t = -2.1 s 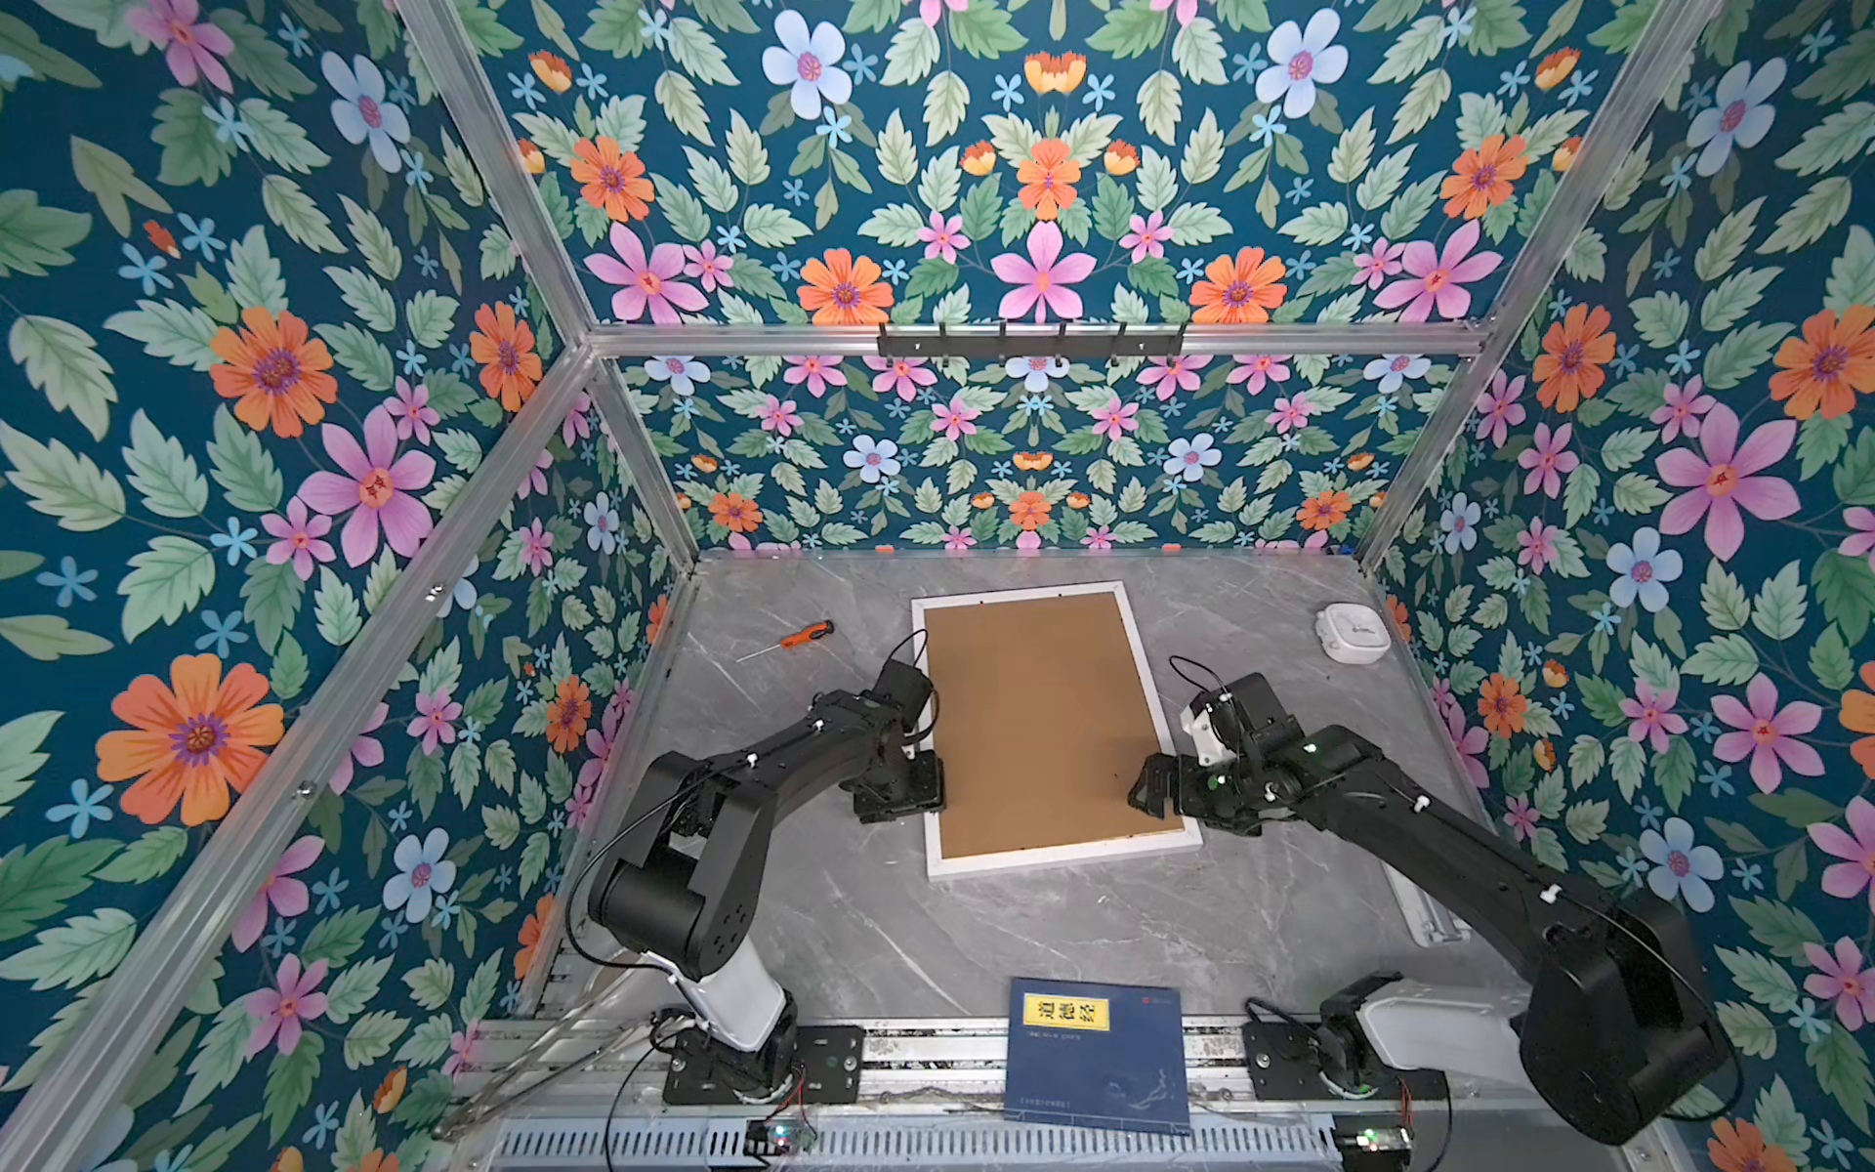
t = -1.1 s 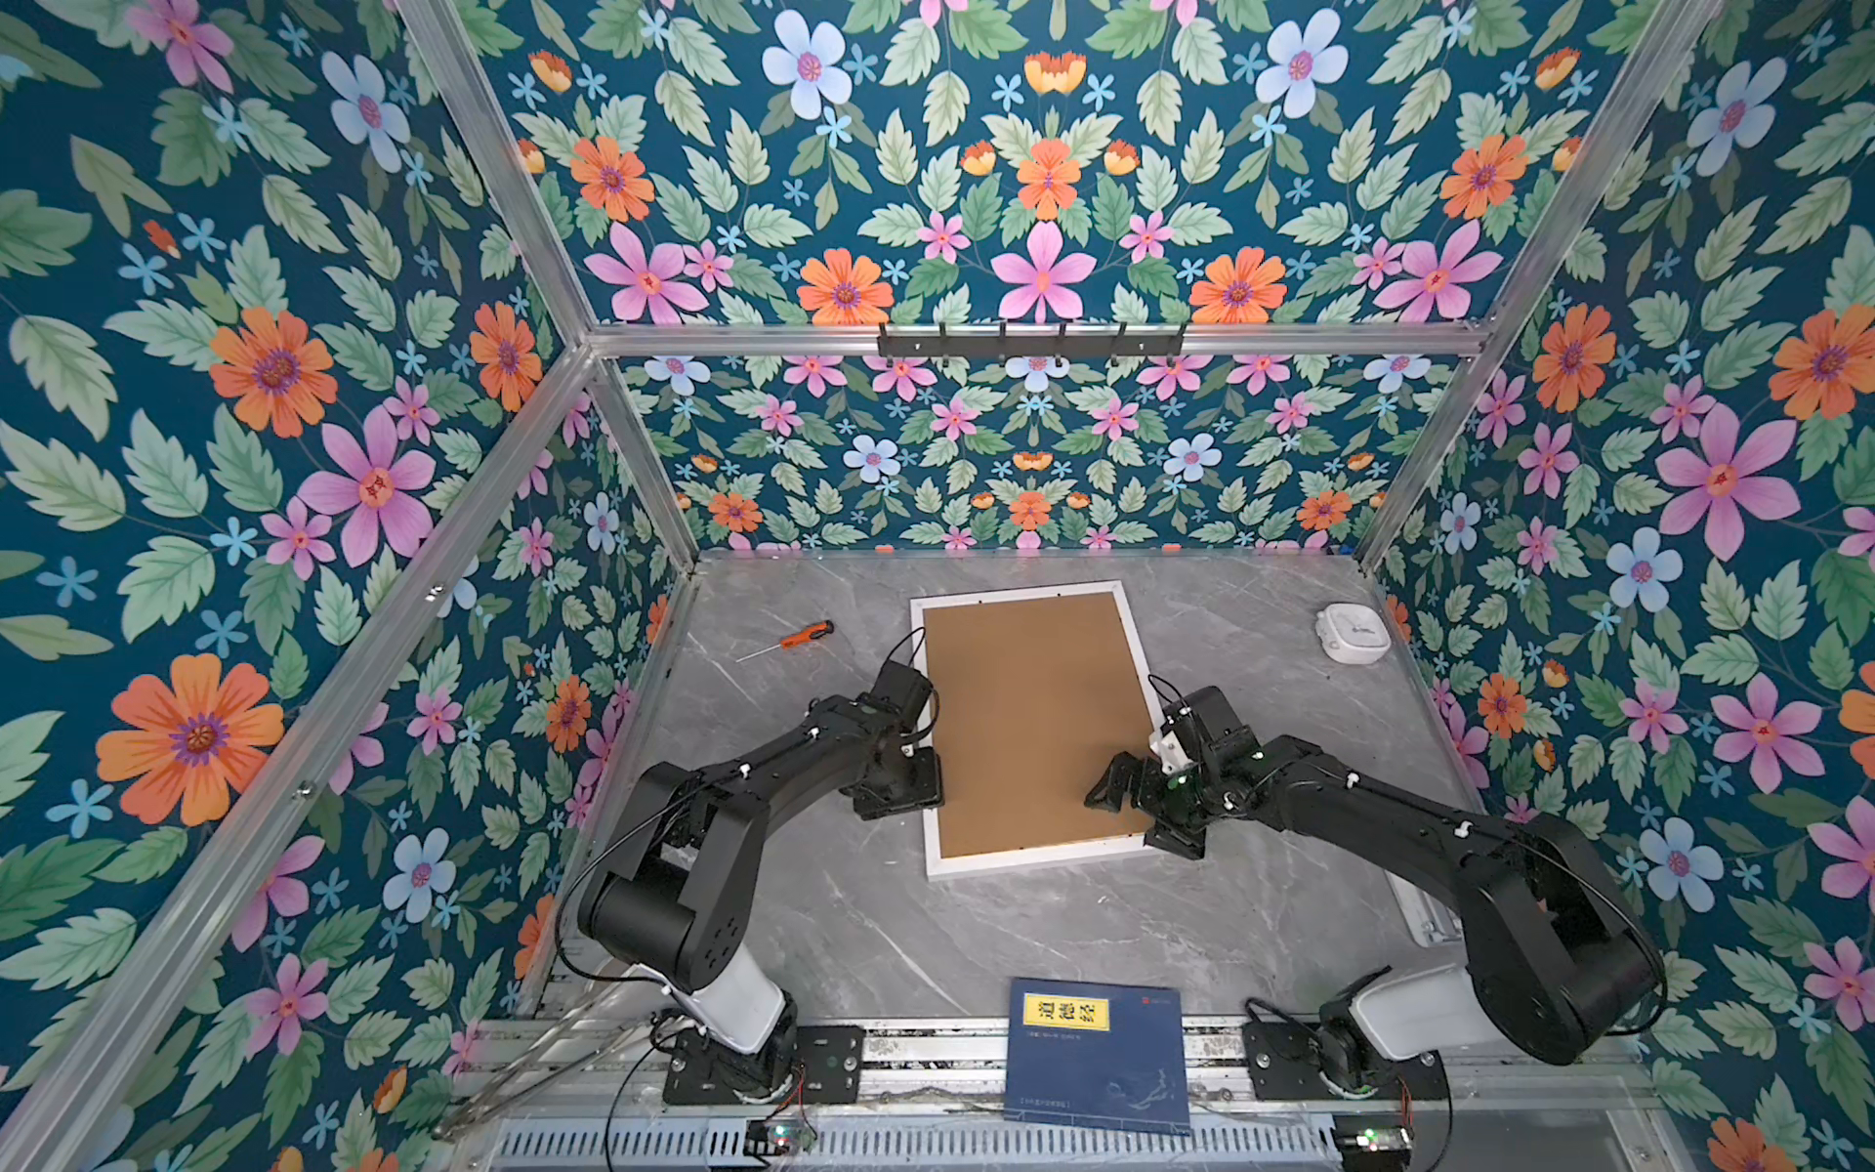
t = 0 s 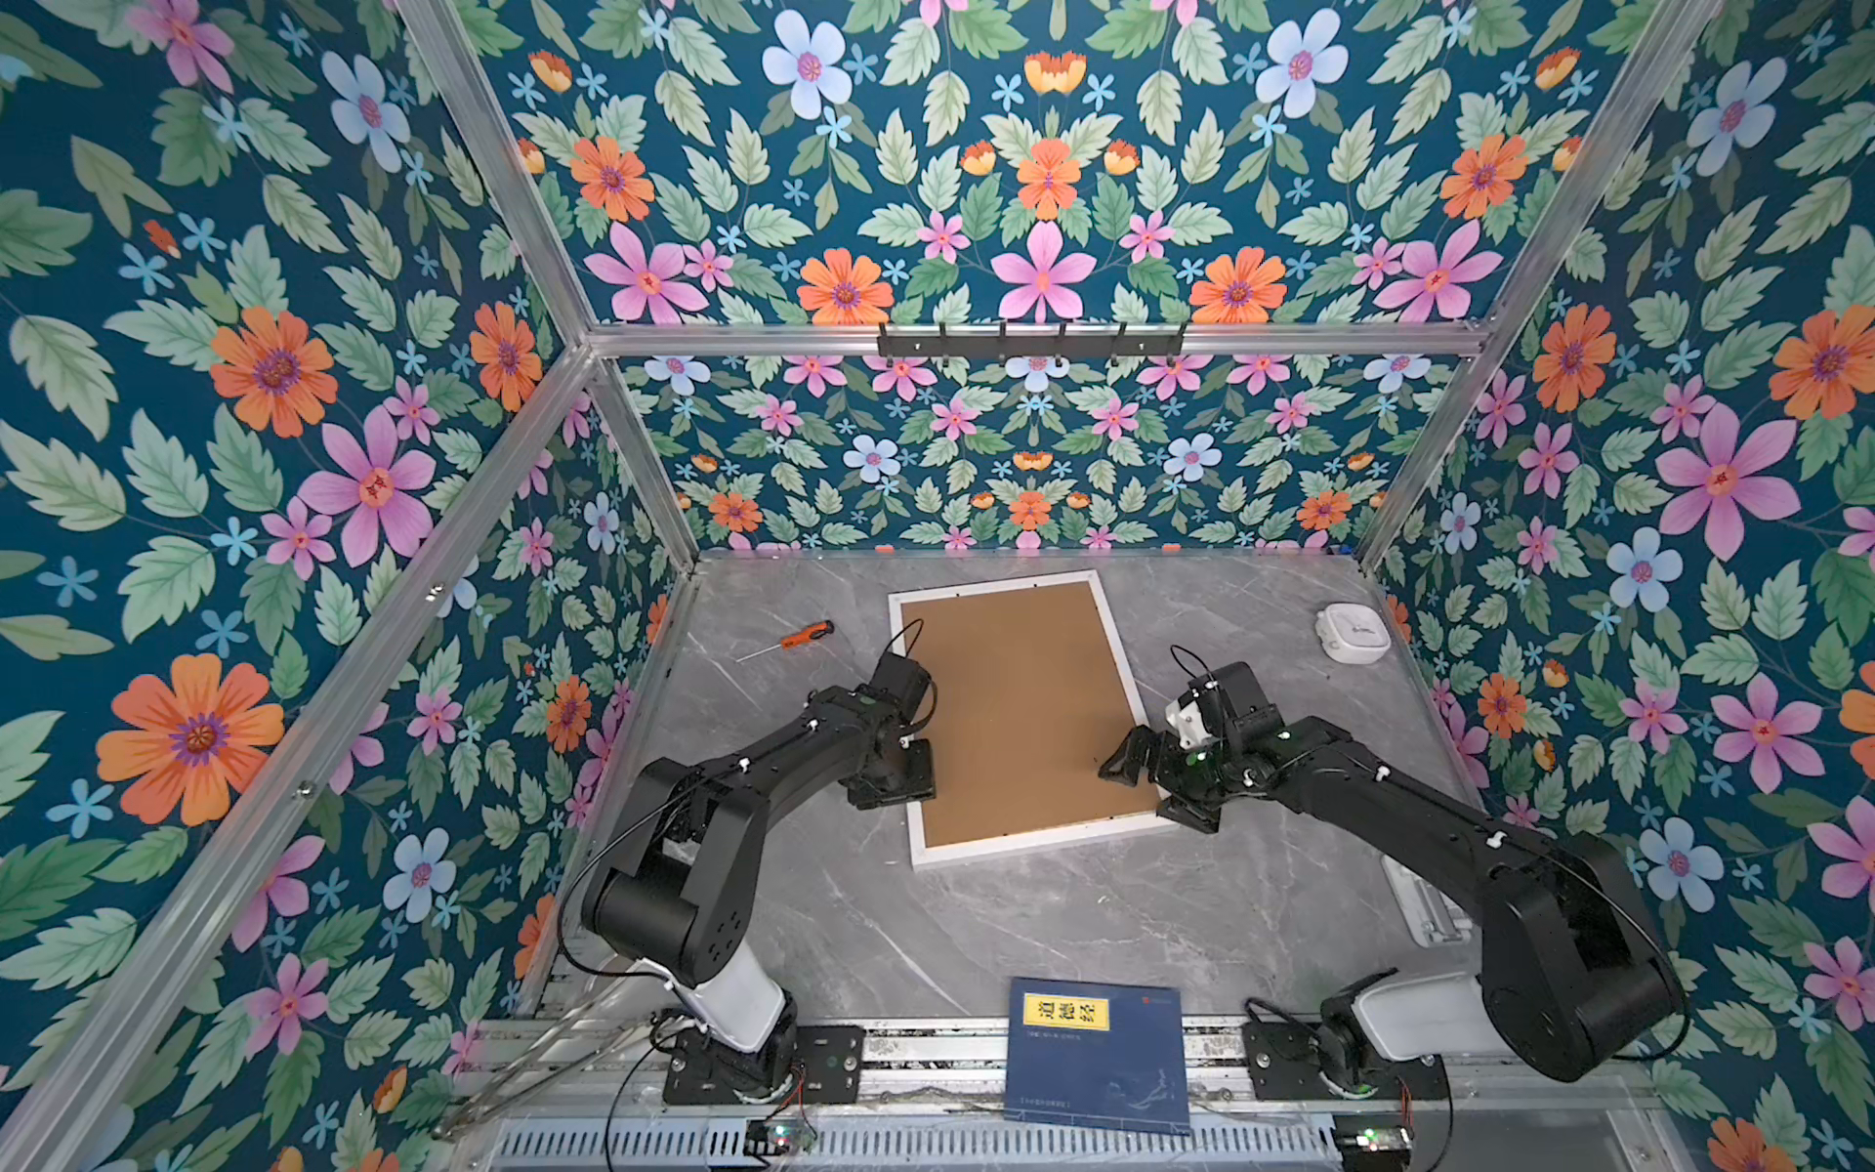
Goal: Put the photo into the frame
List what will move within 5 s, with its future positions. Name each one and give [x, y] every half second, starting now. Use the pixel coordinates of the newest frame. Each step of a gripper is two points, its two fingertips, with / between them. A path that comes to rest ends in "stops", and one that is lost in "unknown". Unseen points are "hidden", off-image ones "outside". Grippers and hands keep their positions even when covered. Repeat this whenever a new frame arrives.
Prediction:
brown backing board: [1019, 709] [1019, 709] [1018, 708] [1014, 706] [1002, 697] [999, 691] [999, 691] [1002, 684] [1010, 673] [1018, 655] [1022, 644]
robot's left gripper: [890, 798]/[926, 792] [896, 802]/[925, 797] [897, 802]/[925, 797] [888, 794]/[932, 787] [883, 783]/[928, 772] [874, 802]/[923, 783] [901, 808]/[940, 784] [910, 790]/[931, 774] [922, 769]/[931, 760] [937, 732]/[937, 732] [940, 715]/[940, 715]
robot's right gripper: [1102, 772]/[1156, 808] [1117, 778]/[1170, 808] [1108, 779]/[1158, 808] [1109, 767]/[1150, 802] [1108, 749]/[1140, 786] [1108, 736]/[1137, 774] [1108, 733]/[1136, 772] [1111, 727]/[1140, 766] [1142, 741]/[1184, 773] [1163, 759]/[1215, 791] [1162, 756]/[1213, 788]

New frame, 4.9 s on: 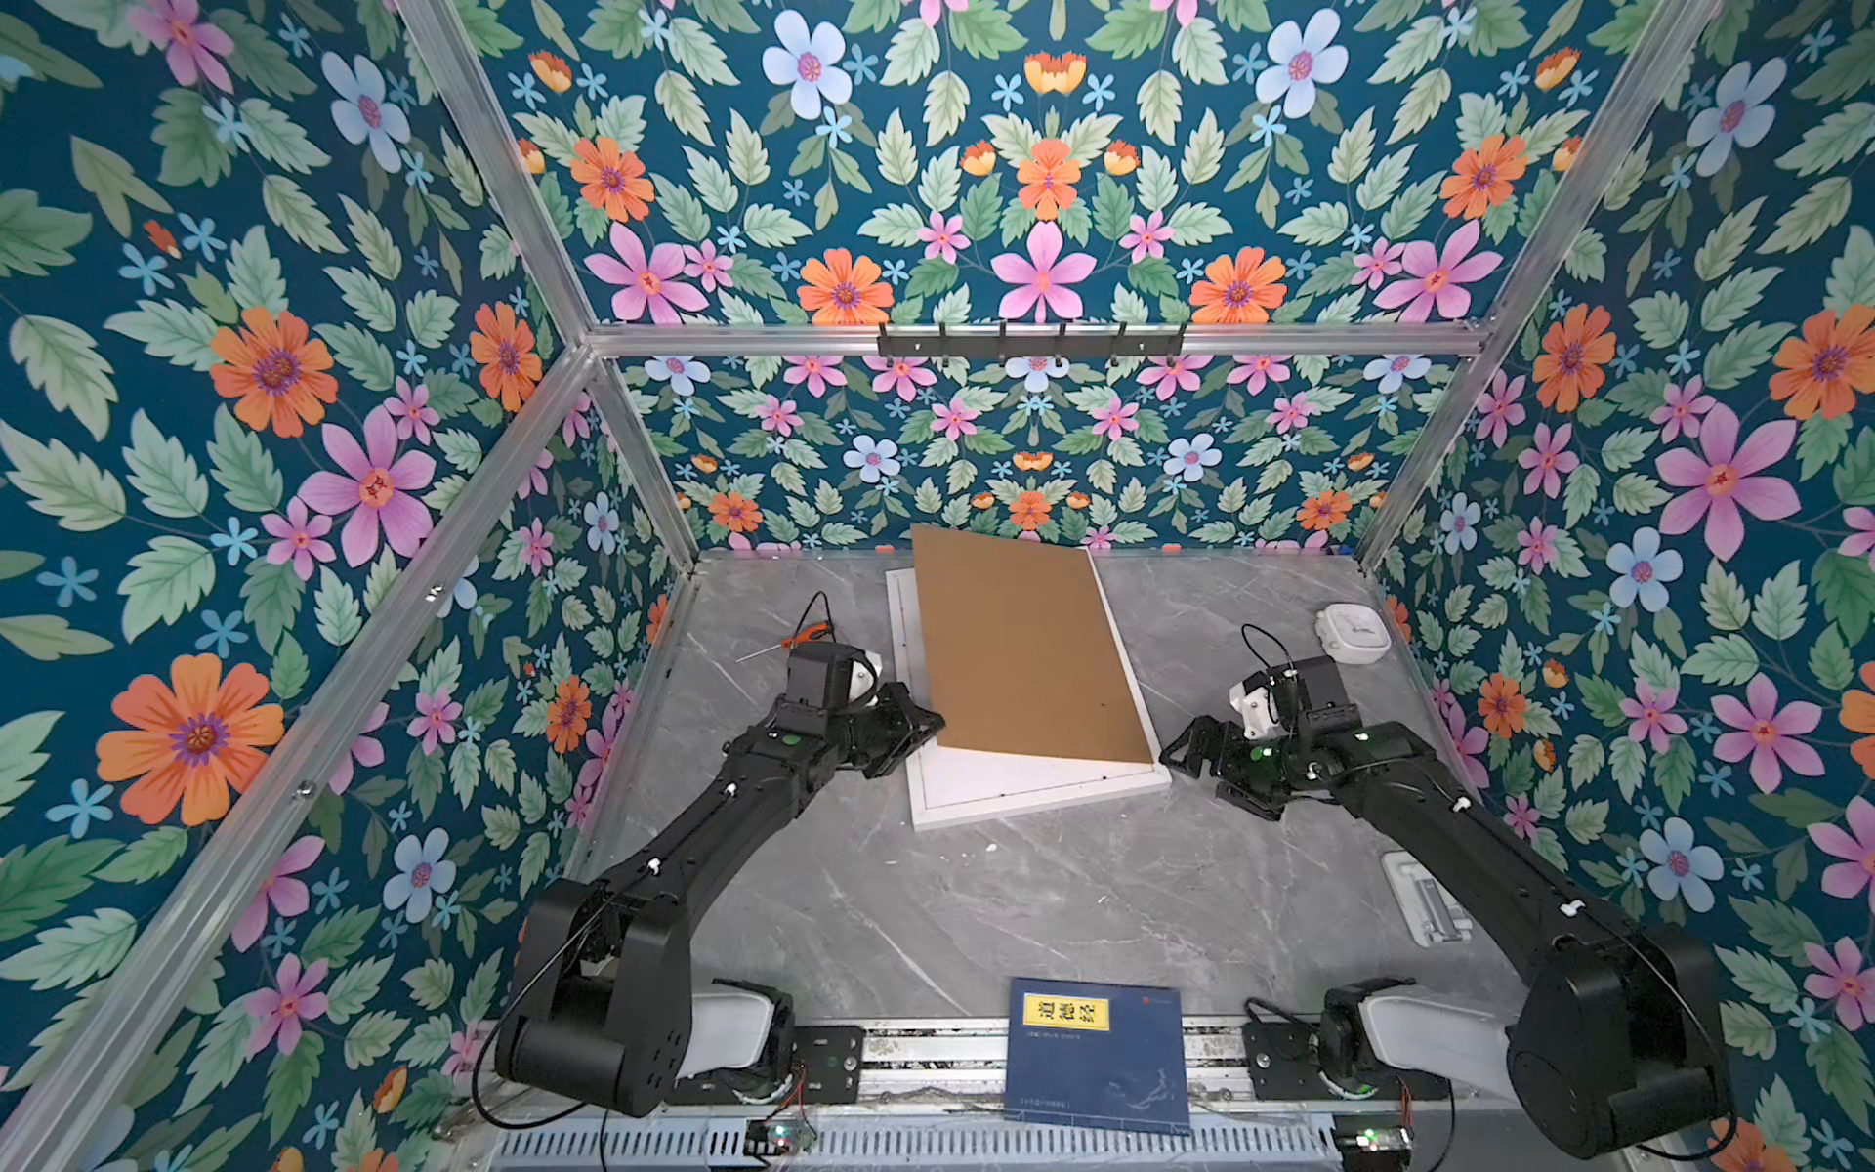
robot's left gripper: [939, 720]/[940, 720] [943, 685]/[943, 685] [925, 681]/[925, 681] [912, 688]/[912, 688] [904, 691]/[904, 691] [892, 689]/[892, 689] stops
robot's right gripper: [1162, 757]/[1214, 789] [1157, 757]/[1207, 785] [1158, 750]/[1207, 771] [1143, 741]/[1176, 749] [1148, 751]/[1159, 753] [1157, 800]/[1172, 803] [1101, 806]/[1142, 789] [1083, 843]/[1112, 815] stops

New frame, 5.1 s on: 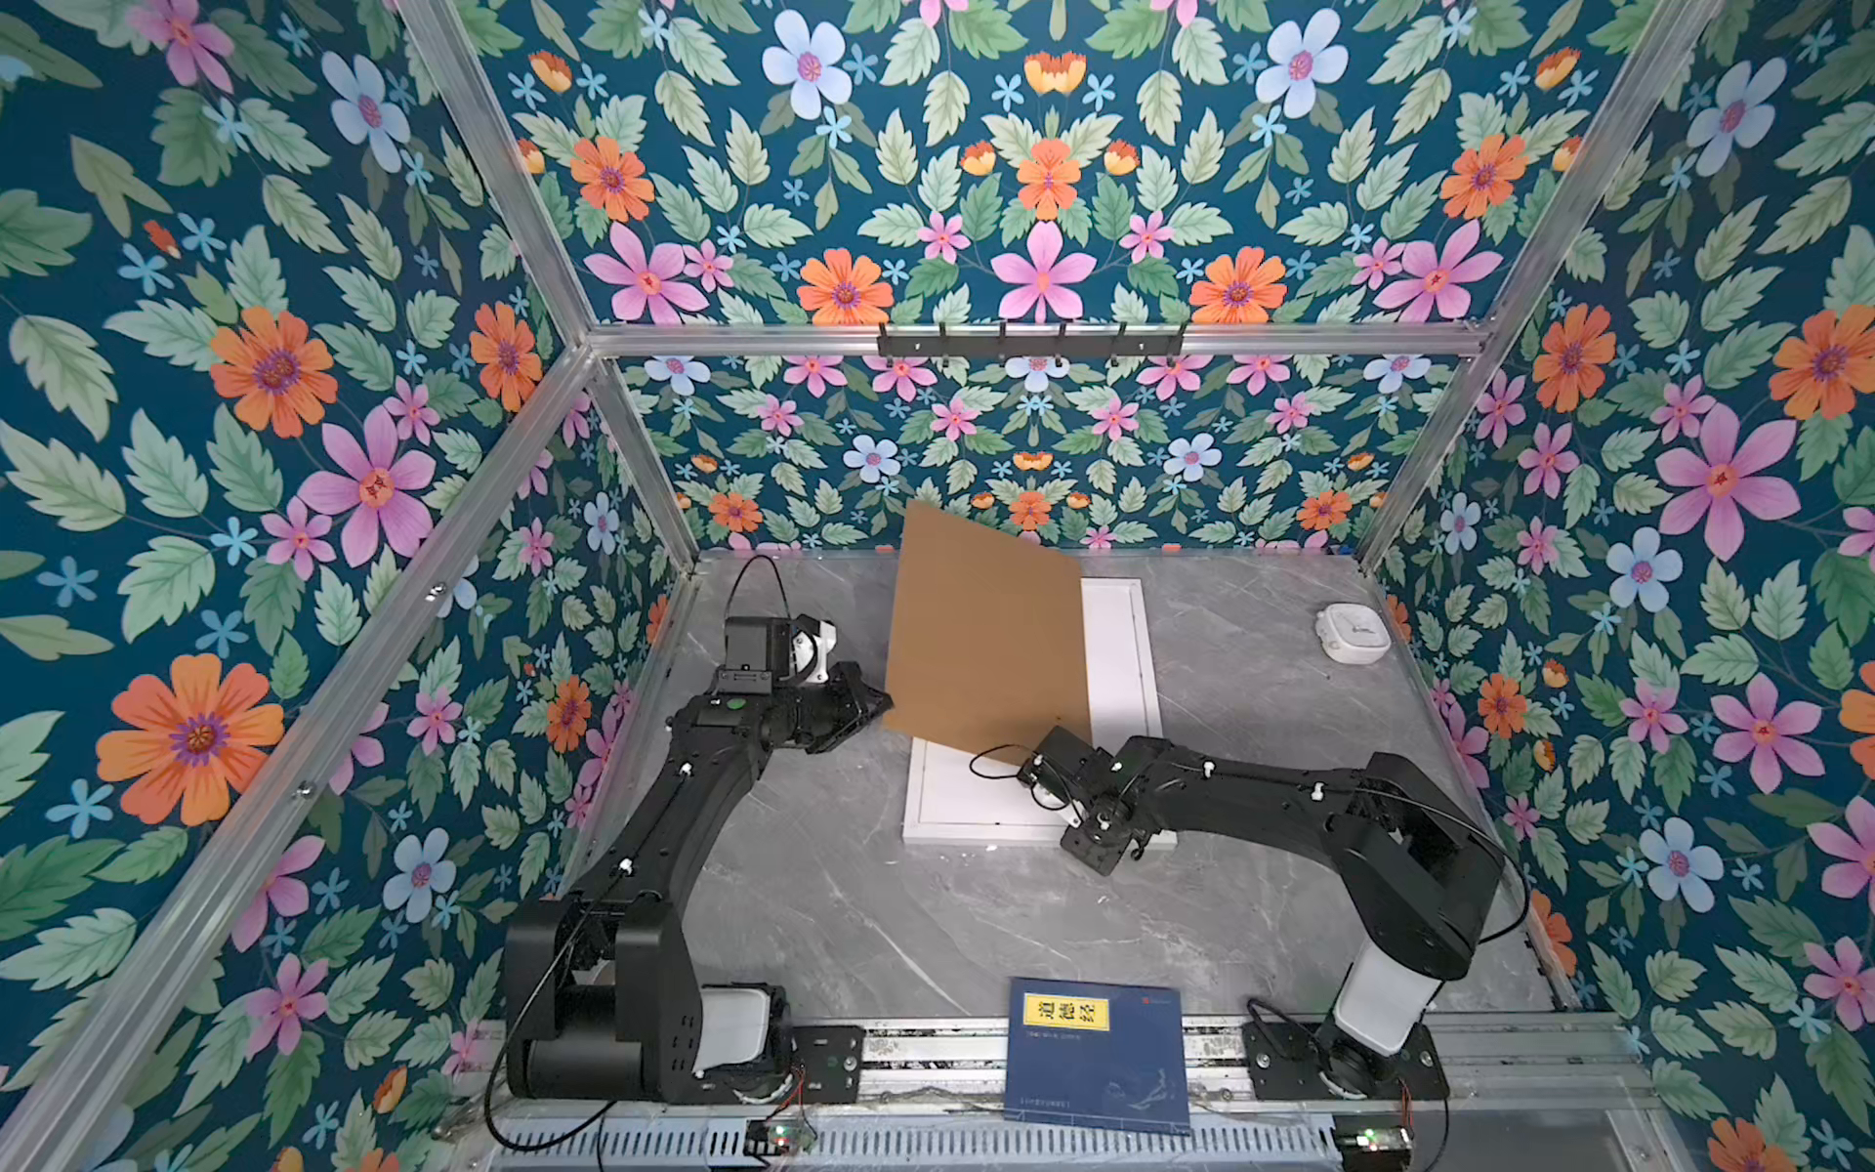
brown backing board: [987, 642] [990, 642] [994, 646] [998, 653] [993, 659] [984, 663] [979, 667] [981, 671] stops
robot's left gripper: [887, 700]/[887, 700] [889, 702]/[889, 702] [898, 711]/[898, 711] [901, 719]/[901, 719] [897, 726]/[897, 726] [882, 717]/[882, 717] [880, 731]/[880, 731] [887, 739]/[887, 739] [887, 740]/[887, 740] [885, 743]/[885, 743] [871, 768]/[871, 768]
robot's right gripper: [1095, 847]/[1107, 829] [1081, 835]/[1110, 799] [1106, 788]/[1153, 764] [1166, 742]/[1217, 750] [1157, 743]/[1205, 755] [1145, 746]/[1189, 758] [1145, 749]/[1188, 761] [1151, 749]/[1191, 763] [1152, 746]/[1190, 763] [1136, 741]/[1171, 759] [1105, 740]/[1133, 763]

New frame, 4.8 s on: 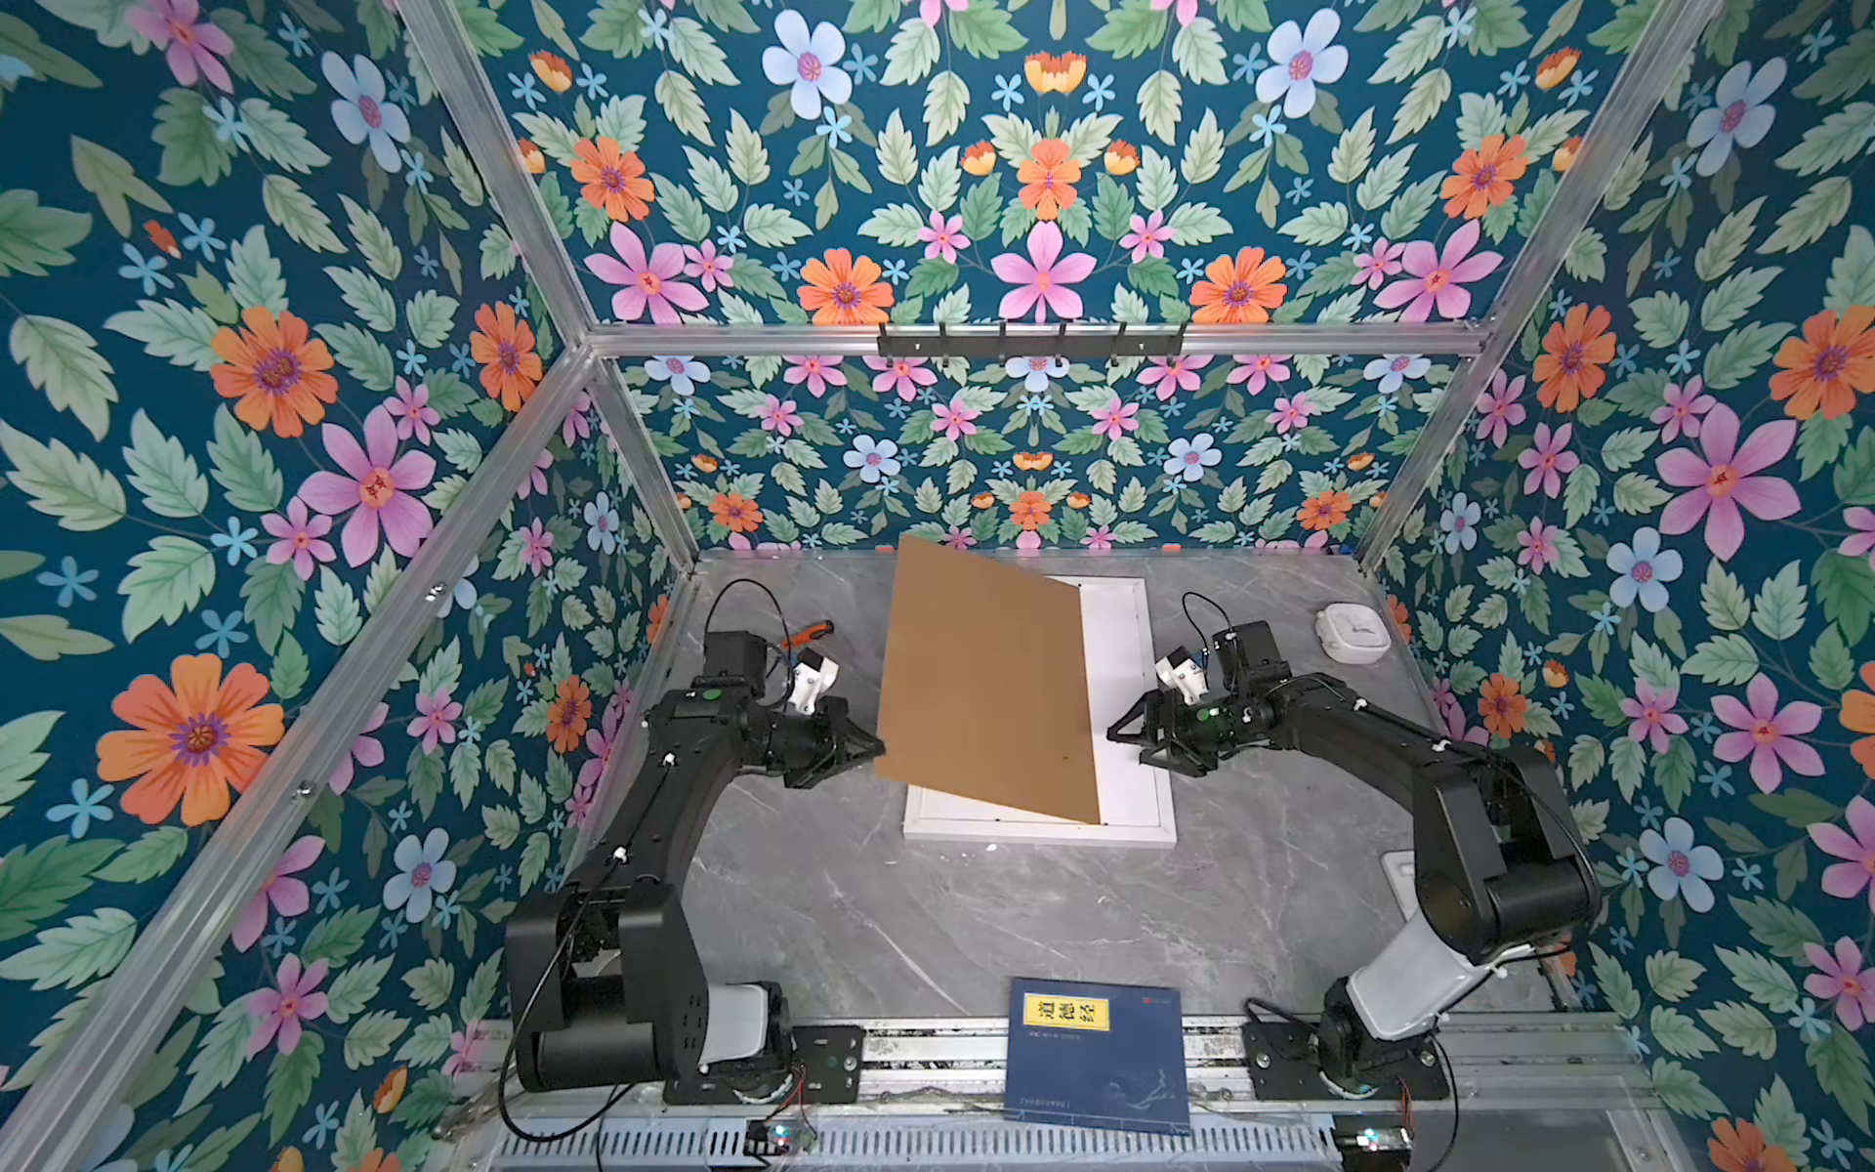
brown backing board: [987, 680] [981, 687] [974, 695] [970, 700] [970, 700] [970, 700] [972, 699] [974, 690] [981, 672] [990, 650] [1006, 642]
robot's left gripper: [882, 749]/[882, 749] [865, 787]/[865, 787] [854, 794]/[855, 793] [838, 811]/[838, 811] [805, 805]/[850, 778] [842, 779]/[869, 758] [861, 778]/[879, 760] [865, 760]/[872, 753] [863, 761]/[882, 739] [868, 736]/[888, 709] [881, 713]/[889, 697]
robot's right gripper: [1110, 734]/[1140, 756] [1099, 740]/[1126, 764] [1085, 742]/[1112, 767] [1066, 744]/[1091, 767] [1064, 743]/[1087, 764] [1064, 742]/[1086, 763] [1064, 743]/[1082, 763] [1064, 732]/[1070, 741] [1072, 725]/[1073, 727] [1085, 688]/[1085, 689] [1098, 688]/[1098, 690]

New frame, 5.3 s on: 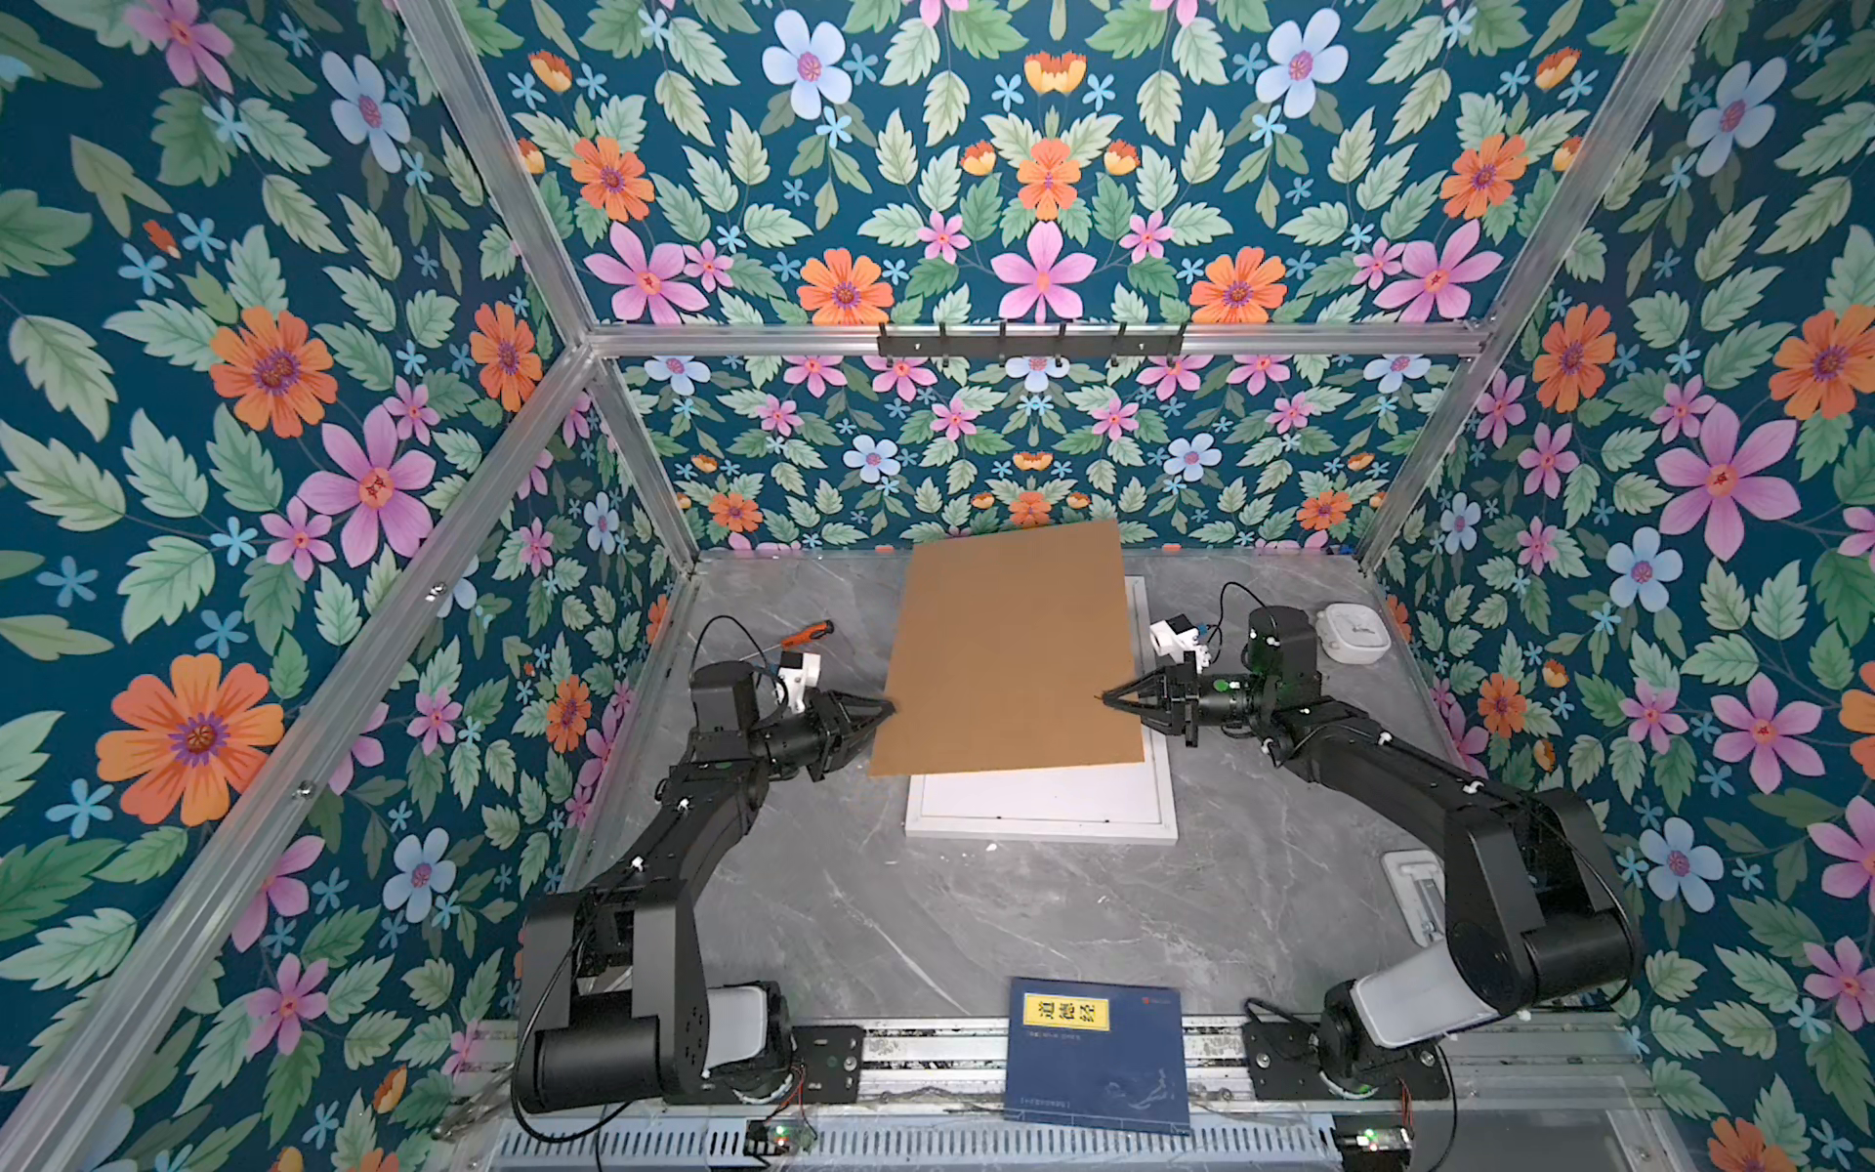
brown backing board: [1011, 650] [1037, 677] [1038, 680] [1040, 684] [1044, 686] [1052, 686] [1053, 683] stops
robot's left gripper: [890, 717]/[894, 705] [925, 728]/[927, 724] [930, 734]/[931, 732] [927, 729]/[928, 727] [941, 727]/[942, 726] [943, 729]/[944, 727] [946, 715]/[946, 714] [945, 711]/[945, 711] [948, 706]/[948, 705] stops
robot's right gripper: [1105, 697]/[1105, 698] [1125, 730]/[1125, 732] [1124, 748]/[1124, 749] [1119, 740]/[1119, 742] [1131, 730]/[1134, 754] [1144, 727]/[1149, 761] [1154, 720]/[1164, 754] [1170, 728]/[1184, 768] [1172, 733]/[1187, 772] [1179, 744]/[1200, 781] [1177, 747]/[1199, 784]

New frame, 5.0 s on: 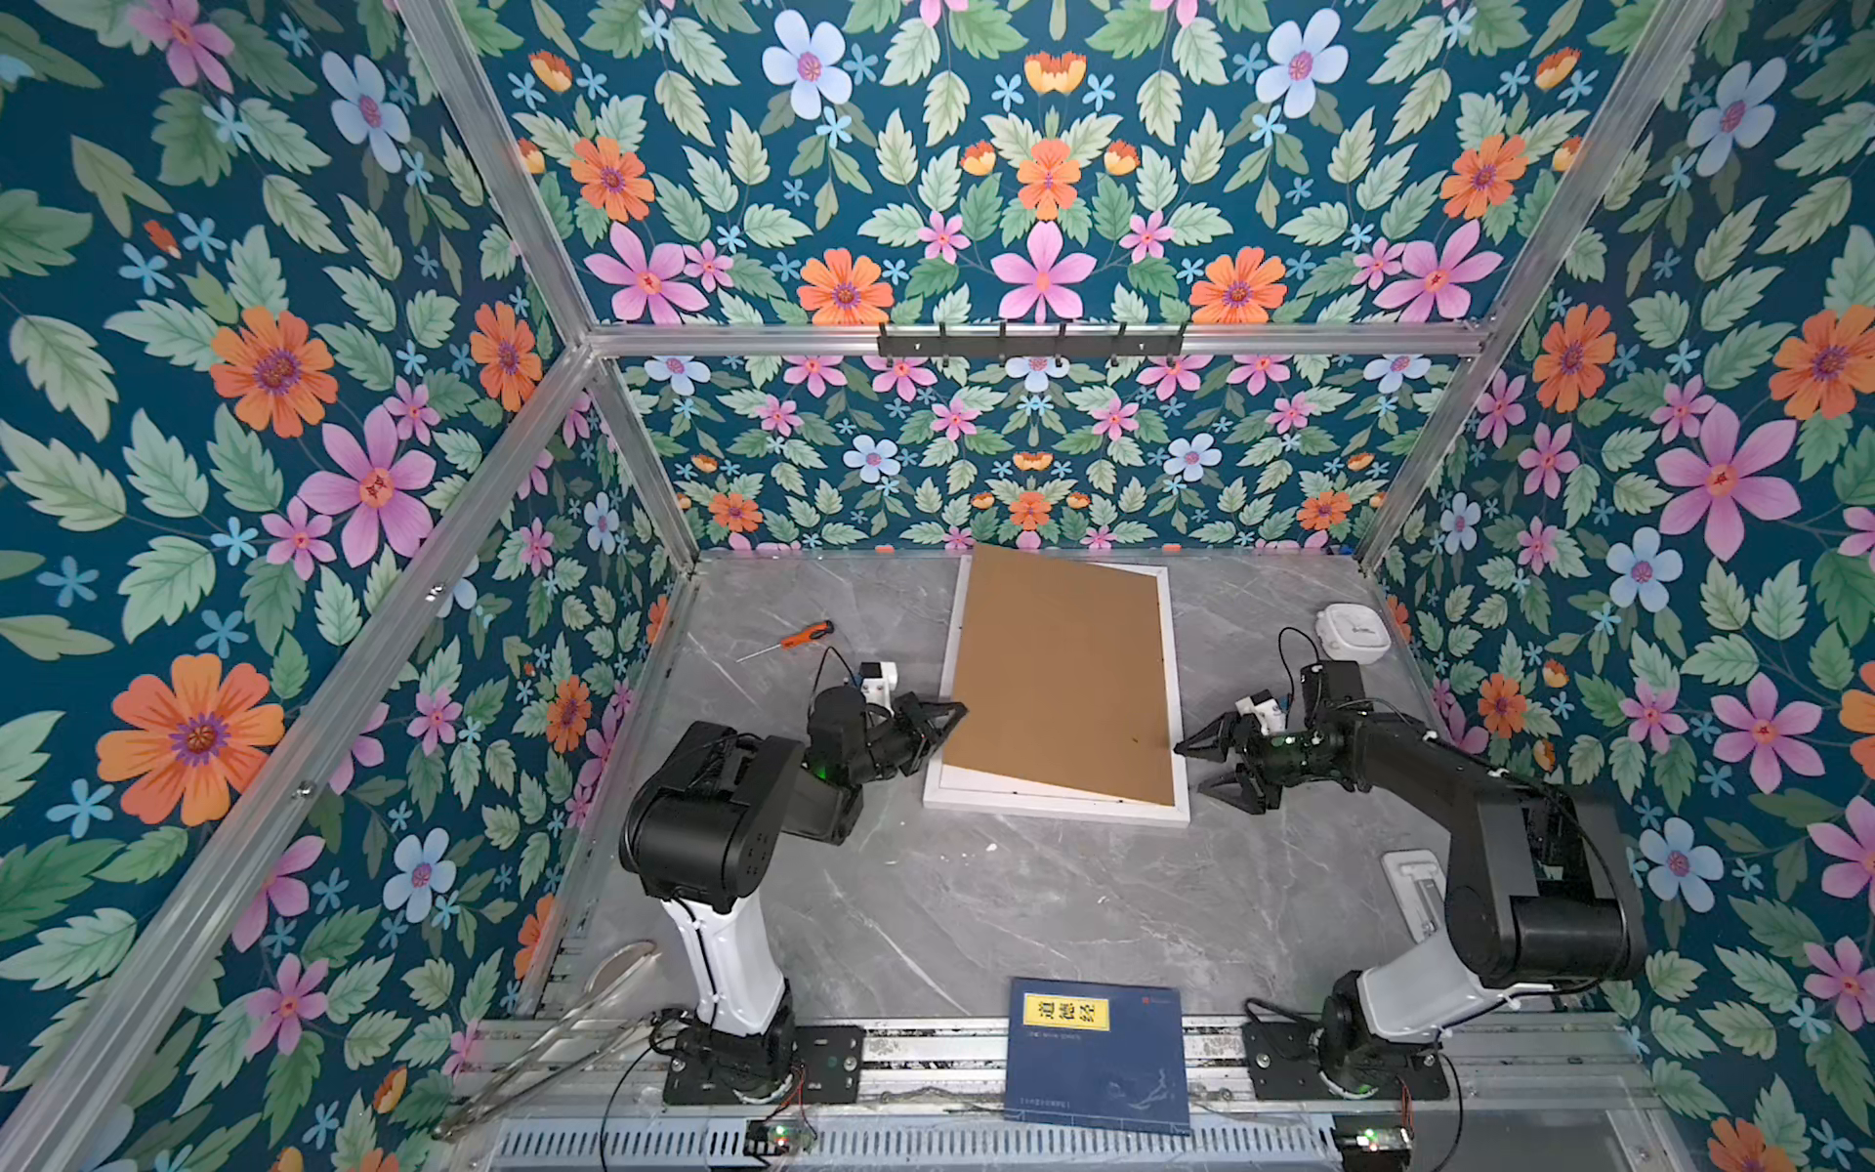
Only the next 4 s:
white picture frame: [1060, 683] [1060, 683] [1060, 683] [1060, 683] [1060, 683] [1054, 696] [1053, 716] [1063, 731] [1063, 732]
brown backing board: [1060, 671] [1060, 675] [1060, 678] [1060, 680] [1060, 680] [1054, 693] [1053, 713] [1063, 728] [1063, 730]
robot's left gripper: [960, 706]/[960, 706] [956, 716]/[965, 703] [959, 724]/[979, 708] [938, 719]/[981, 699] [922, 727]/[965, 713] [938, 734]/[977, 720] [931, 775]/[970, 756] [936, 775]/[978, 755] [940, 811]/[981, 790]
robot's right gripper: [1177, 748]/[1199, 784] [1177, 749]/[1197, 785] [1176, 751]/[1196, 787] [1175, 750]/[1196, 787] [1170, 729]/[1198, 769] [1147, 722]/[1178, 761] [1146, 756]/[1182, 792] [1165, 763]/[1210, 800] [1166, 766]/[1211, 803]

